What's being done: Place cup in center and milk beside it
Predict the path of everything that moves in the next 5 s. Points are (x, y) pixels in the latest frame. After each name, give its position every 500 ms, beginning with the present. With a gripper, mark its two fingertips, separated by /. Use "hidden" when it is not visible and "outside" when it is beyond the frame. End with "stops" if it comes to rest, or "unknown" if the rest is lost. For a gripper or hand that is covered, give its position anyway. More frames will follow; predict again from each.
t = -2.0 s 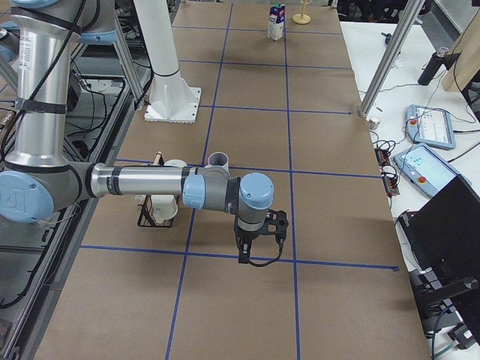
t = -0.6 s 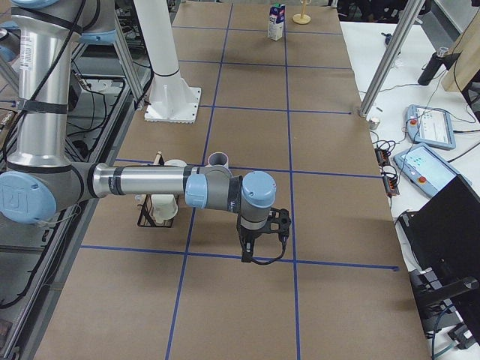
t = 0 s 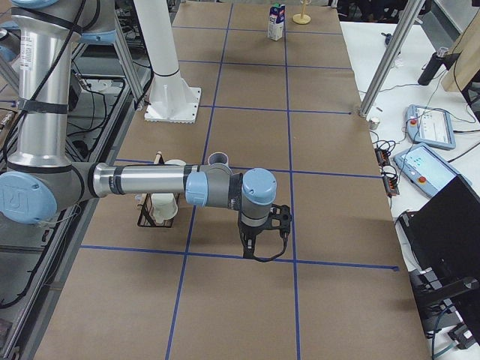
white mug: (217, 166) hidden hidden hidden hidden (217, 166) (217, 166) (217, 166) (233, 149) (252, 129) (271, 110)
robot's right gripper: (249, 226)/(248, 253) (259, 216)/(260, 242) (267, 187)/(276, 211) (258, 160)/(272, 177) (242, 152)/(256, 167) (230, 155)/(245, 168) (224, 158)/(238, 172) (223, 161)/(233, 172) (227, 166)/(227, 167) (241, 147)/(242, 148) (275, 113)/(276, 114)

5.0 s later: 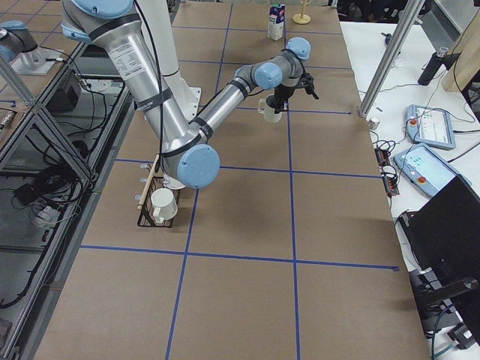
white mug: (271, 110) (284, 107) (293, 106) (292, 108) (291, 109) (291, 109) hidden hidden hidden hidden (291, 109)
robot's left gripper: outside outside outside outside outside outside outside outside/(273, 5) (279, 3)/(272, 9) stops
robot's right gripper: (275, 113)/(276, 114) (295, 107)/(295, 107) (293, 108)/(293, 108) (291, 103)/(291, 108) (298, 90)/(298, 105) (310, 99)/(309, 116) (315, 121)/(314, 140) (315, 124)/(314, 143) (312, 121)/(311, 139) stops

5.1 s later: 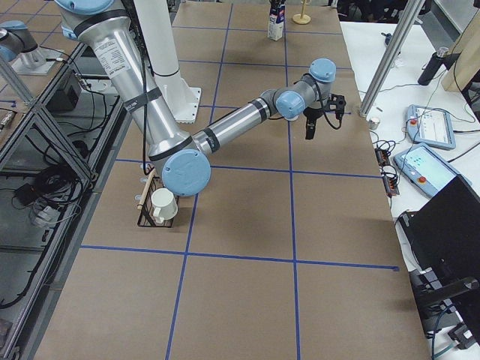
blue and white milk carton: (276, 22) (282, 22) (288, 22) (290, 39) (289, 63) (289, 78) (288, 83) (288, 87) stops
robot's left gripper: (280, 8)/(274, 13) (281, 8)/(277, 11) (290, 3)/(287, 6) (294, 28)/(293, 32) (294, 51)/(294, 56) (292, 68)/(293, 73) (291, 72)/(292, 77) (293, 70)/(293, 79) (297, 55)/(299, 63) (288, 31)/(288, 37) (285, 7)/(282, 14)
robot's right gripper: (309, 120)/(308, 138) (308, 120)/(307, 138) (307, 120)/(307, 138) (306, 121)/(305, 139) (306, 123)/(305, 141) (305, 123)/(305, 141) (305, 123)/(304, 141) (304, 123)/(304, 141) (298, 136)/(297, 154) (301, 151)/(300, 171) (303, 176)/(304, 197)

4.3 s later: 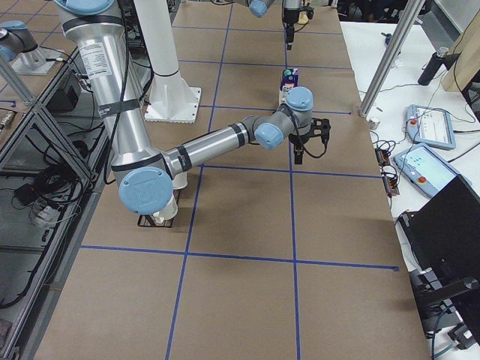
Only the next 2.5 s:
robot's left gripper: (289, 43)/(290, 49) (288, 16)/(287, 22) outside/(278, 7) outside/(274, 1) stops
robot's right gripper: (299, 144)/(299, 163) (304, 164)/(304, 185) (296, 193)/(297, 215) (279, 217)/(279, 242) (272, 228)/(268, 254) (270, 232)/(265, 258)

